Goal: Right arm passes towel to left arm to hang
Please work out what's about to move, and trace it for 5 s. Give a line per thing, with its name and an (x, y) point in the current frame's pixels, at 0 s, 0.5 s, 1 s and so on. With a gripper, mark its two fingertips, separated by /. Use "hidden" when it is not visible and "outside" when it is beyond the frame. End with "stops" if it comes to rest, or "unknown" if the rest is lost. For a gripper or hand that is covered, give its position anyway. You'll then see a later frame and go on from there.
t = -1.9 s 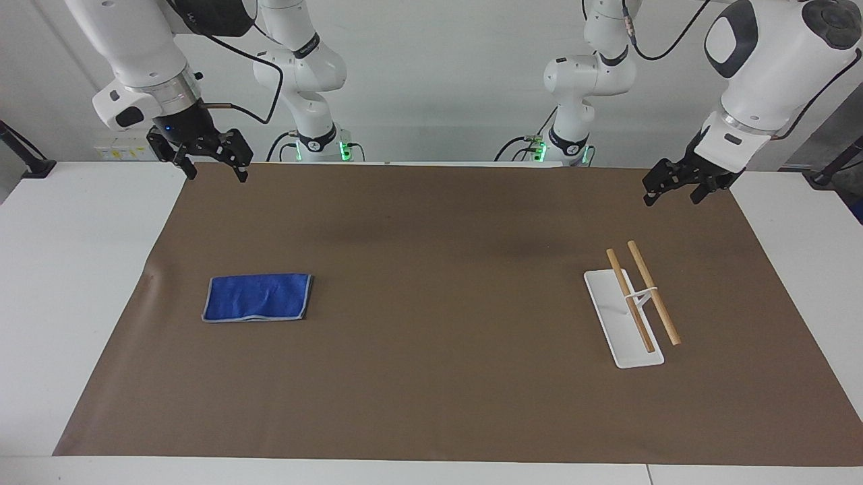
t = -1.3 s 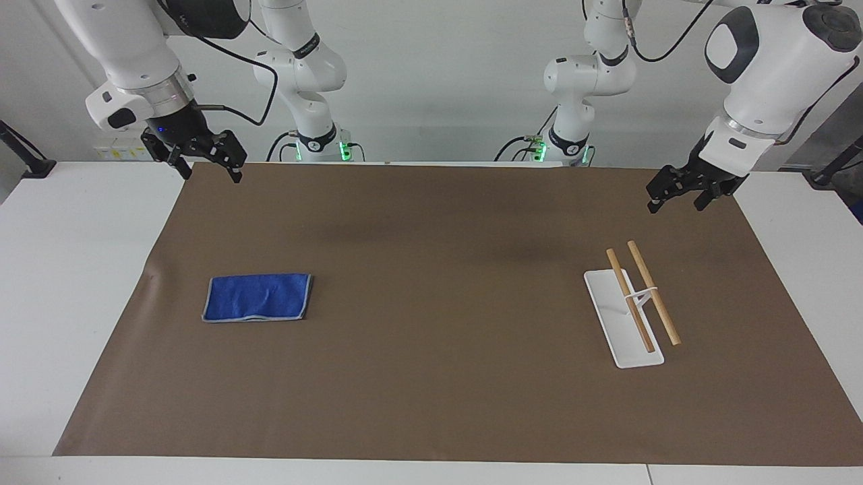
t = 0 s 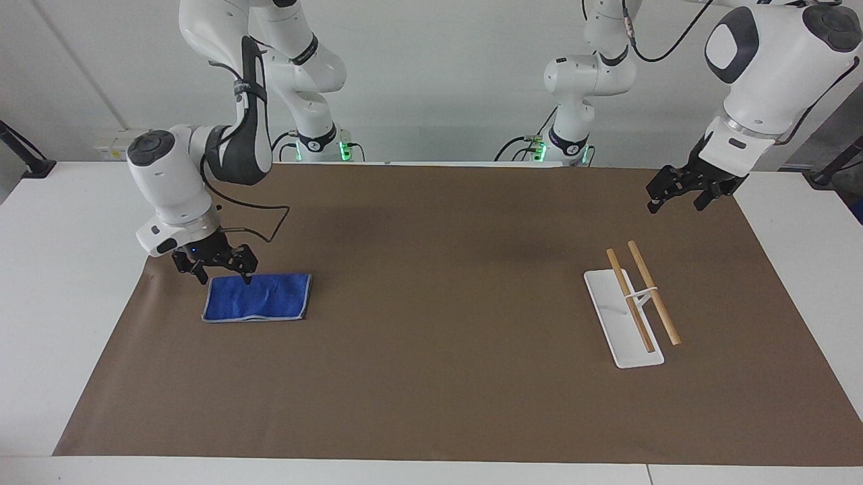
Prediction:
blue towel: (258, 298) (258, 298) (258, 298) (262, 299) (278, 306) (313, 307) (369, 293) (424, 265) (458, 237) (475, 226) (475, 227)
robot's left gripper: (654, 210)/(697, 207) (654, 210)/(697, 207) (654, 210)/(697, 207) (654, 210)/(697, 207) (656, 212)/(699, 209) (624, 211)/(661, 209) (570, 217)/(595, 210) (540, 232)/(548, 218) (504, 235)/(501, 219) (495, 242)/(490, 224) (496, 244)/(491, 231)
robot's right gripper: (207, 282)/(248, 282) (225, 299)/(262, 298) (231, 301)/(267, 300) (245, 303)/(258, 303) (259, 305)/(262, 305) (292, 302)/(295, 302) (362, 285)/(365, 285) (412, 256)/(413, 257) (456, 223)/(458, 223) (465, 216)/(467, 217) (463, 218)/(465, 218)

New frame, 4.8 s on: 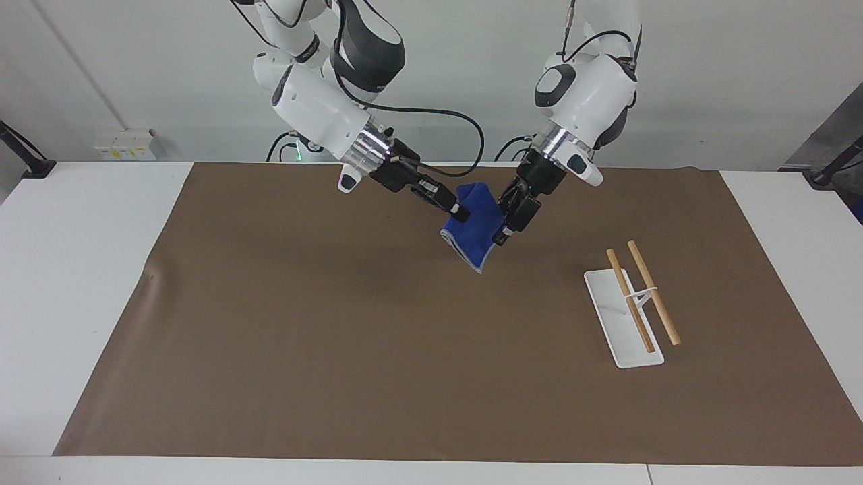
blue towel: (475, 226) (475, 227) (476, 229) (497, 241) (536, 261) (584, 279) (617, 292) (653, 297) (659, 299) (647, 302) (644, 303)
robot's left gripper: (497, 243)/(491, 226) (492, 243)/(491, 238) (493, 241)/(493, 241) (498, 244)/(498, 243) (541, 261)/(541, 261) (616, 284)/(616, 284) (645, 293)/(644, 293) (693, 294)/(693, 294) (712, 295)/(712, 295) (690, 294)/(690, 293) (691, 295)/(682, 286)
robot's right gripper: (464, 217)/(466, 218) (463, 218)/(464, 218) (460, 219)/(463, 219) (420, 222)/(441, 225) (334, 210)/(369, 218) (278, 204)/(319, 209) (253, 191)/(298, 196) (223, 184)/(268, 190) (211, 179)/(257, 186) stops

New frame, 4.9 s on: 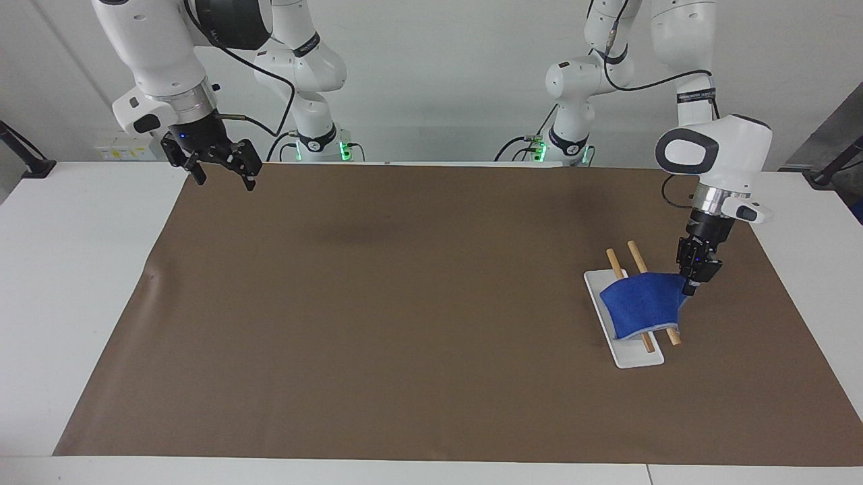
robot's left gripper: (689, 294)/(683, 288) (698, 295)/(684, 280) (707, 290)/(700, 274) (732, 271)/(739, 252) (713, 243)/(733, 225) (667, 217)/(698, 203) (661, 202)/(702, 192) (663, 201)/(707, 192) (657, 211)/(700, 204) stops

